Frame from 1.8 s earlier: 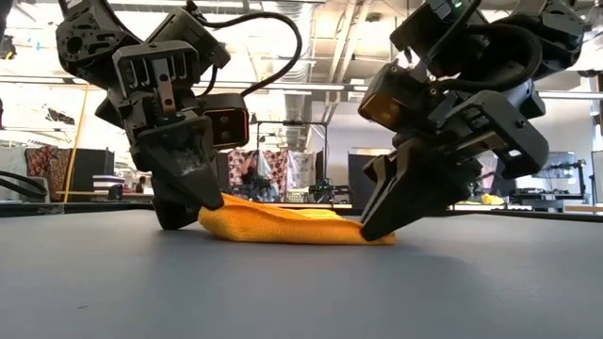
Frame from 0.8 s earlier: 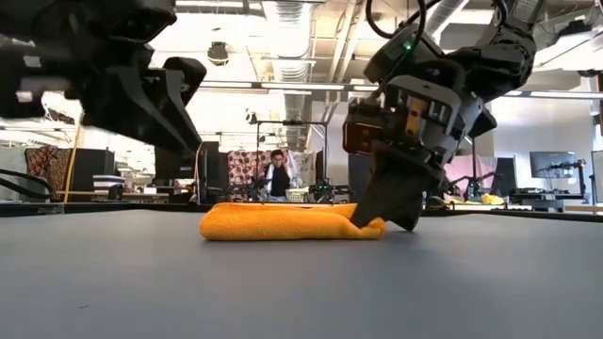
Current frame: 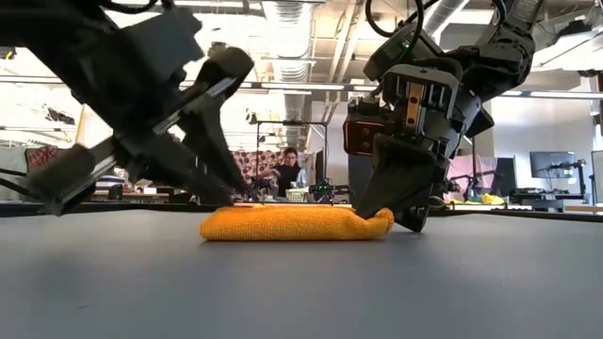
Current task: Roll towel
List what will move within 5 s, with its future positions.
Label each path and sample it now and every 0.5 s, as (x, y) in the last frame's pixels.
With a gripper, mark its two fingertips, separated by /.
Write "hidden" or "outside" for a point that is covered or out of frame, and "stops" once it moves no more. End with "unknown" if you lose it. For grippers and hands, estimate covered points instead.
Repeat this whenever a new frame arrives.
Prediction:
robot's left gripper: (246, 189)/(236, 200) (217, 204)/(204, 216) (219, 202)/(206, 214) (219, 190)/(206, 202) (205, 200)/(191, 213) (214, 207)/(200, 220) (214, 222)/(200, 234) (215, 225)/(201, 237) (215, 230)/(202, 240) (203, 239)/(203, 239) (219, 213)/(219, 213)
robot's right gripper: (364, 222)/(364, 223) (363, 223)/(363, 224) (362, 223)/(362, 224) (362, 223)/(362, 224) (362, 223)/(362, 224) (362, 224)/(362, 225) (364, 222)/(364, 225) (365, 208)/(367, 220) (379, 202)/(379, 214) (394, 118)/(386, 126) (402, 172)/(390, 173)

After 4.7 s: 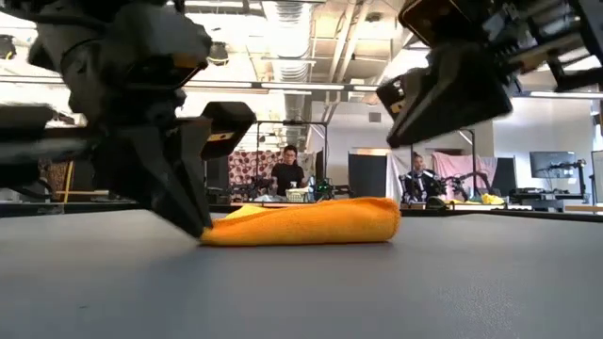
orange towel: (303, 223) (307, 223) (311, 222) (310, 223) (309, 224) (307, 225) (307, 226) (310, 225) (324, 226) (347, 226) (347, 223)
robot's left gripper: (207, 230)/(207, 230) (221, 213)/(221, 213) (219, 212)/(219, 212) (219, 212)/(219, 212) (219, 211)/(219, 211) (219, 211)/(219, 211) (219, 211)/(219, 211) (224, 207)/(224, 207) (227, 196)/(227, 196) (238, 187)/(238, 187) (276, 161)/(274, 158)
robot's right gripper: (401, 142)/(390, 144) (417, 193)/(397, 191) (416, 178)/(378, 172) (441, 236)/(395, 224) (416, 226)/(383, 214) (400, 229)/(373, 217) (393, 231)/(375, 223) (396, 240)/(389, 237) (429, 248)/(428, 249) (450, 231)/(450, 234) (425, 213)/(426, 217)

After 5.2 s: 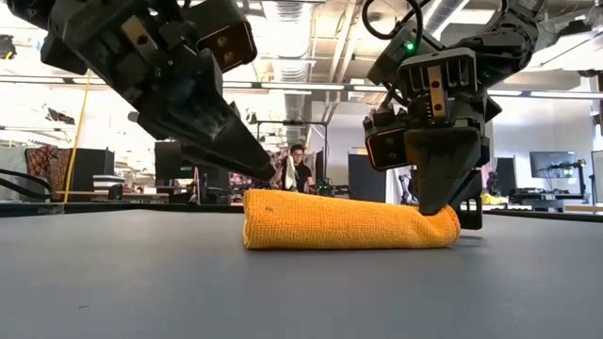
robot's left gripper: (272, 172)/(268, 163) (278, 193)/(275, 175) (277, 203)/(276, 197) (270, 217)/(270, 217) (269, 228)/(269, 228) (265, 232)/(265, 232) (267, 234)/(267, 234) (263, 238)/(263, 238) stops
robot's right gripper: (425, 213)/(426, 217) (422, 213)/(423, 217) (423, 214)/(424, 218) (420, 210)/(422, 219) (418, 206)/(421, 224) (424, 196)/(430, 222) (436, 166)/(434, 189) (444, 159)/(419, 164) (438, 187)/(409, 184) (444, 225)/(416, 217) (431, 225)/(413, 217)

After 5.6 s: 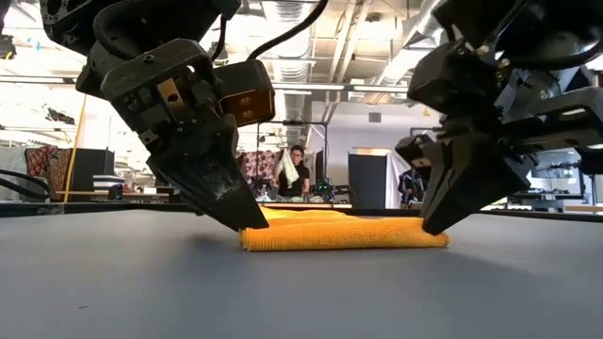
orange towel: (340, 231) (348, 224) (349, 219) (344, 216) (343, 216) (348, 220) (348, 220) (343, 220) (341, 221) (337, 225) (337, 216)
robot's left gripper: (266, 238)/(264, 232) (294, 165)/(291, 159) (276, 166)/(267, 163) (266, 189)/(254, 192) (271, 194)/(262, 198) (274, 230)/(274, 230) (259, 239)/(259, 239) (246, 236)/(246, 236) (248, 235)/(248, 235) (252, 233)/(251, 233) (271, 195)/(265, 186)
robot's right gripper: (428, 235)/(426, 235) (445, 225)/(444, 226) (422, 196)/(421, 197) (411, 194)/(410, 195) (403, 196)/(403, 197) (404, 206)/(403, 210) (417, 167)/(408, 194) (424, 141)/(401, 146) (434, 181)/(406, 183) (423, 231)/(400, 230) (415, 222)/(414, 223)

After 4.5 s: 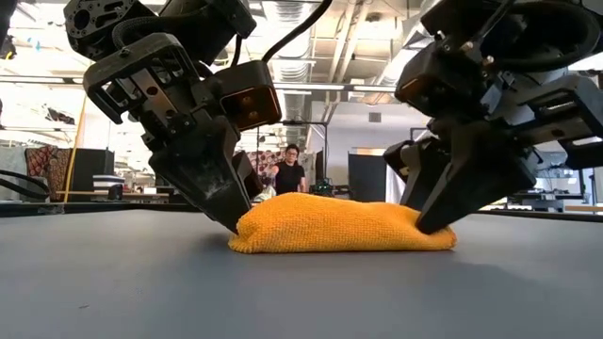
orange towel: (337, 225) (337, 216) (334, 215) (334, 215) (332, 216) (329, 218) (325, 216) (326, 215) (324, 214) stops
robot's left gripper: (252, 233)/(251, 233) (271, 195)/(265, 186) (265, 183)/(255, 178) (276, 170)/(265, 172) (276, 180)/(269, 184) (281, 203)/(273, 204) (281, 205)/(281, 205) (267, 211)/(267, 211) (266, 212)/(266, 212) (262, 215)/(262, 215) (244, 227)/(244, 227)
robot's right gripper: (423, 231)/(400, 230) (415, 222)/(414, 223) (402, 209)/(401, 214) (403, 217)/(402, 222) (395, 217)/(395, 221) (391, 216)/(391, 220) (385, 210)/(386, 219) (405, 182)/(404, 191) (336, 176)/(336, 183) (301, 220)/(302, 222) (306, 225)/(307, 226)

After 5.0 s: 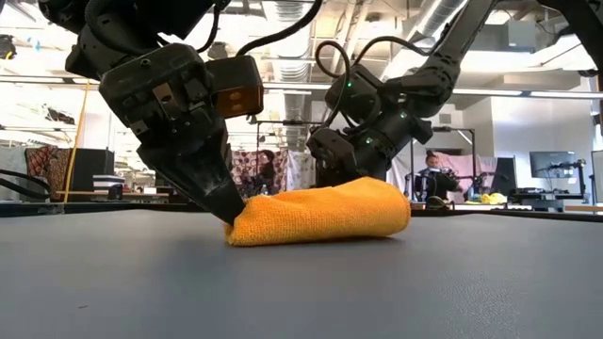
orange towel: (320, 214) (315, 215) (297, 215) (294, 215) (292, 218) (292, 219) (294, 214) (295, 212) (300, 215) (304, 213) (309, 211)
robot's left gripper: (244, 227)/(244, 227) (244, 212)/(244, 212) (215, 222)/(215, 222) (221, 226)/(221, 226) (212, 238)/(212, 238) (218, 236)/(217, 228) (243, 145)/(241, 131) (247, 156)/(240, 143) (264, 231)/(265, 228) (267, 233)/(267, 233) (273, 224)/(273, 224)
robot's right gripper: (306, 225)/(307, 226) (326, 155)/(326, 156) (358, 119)/(353, 121) (375, 175)/(344, 172) (375, 244)/(345, 221) (376, 250)/(374, 250) (378, 226)/(377, 228) (361, 208)/(361, 212) (363, 210)/(364, 216) (376, 192)/(377, 201) (396, 179)/(396, 206)

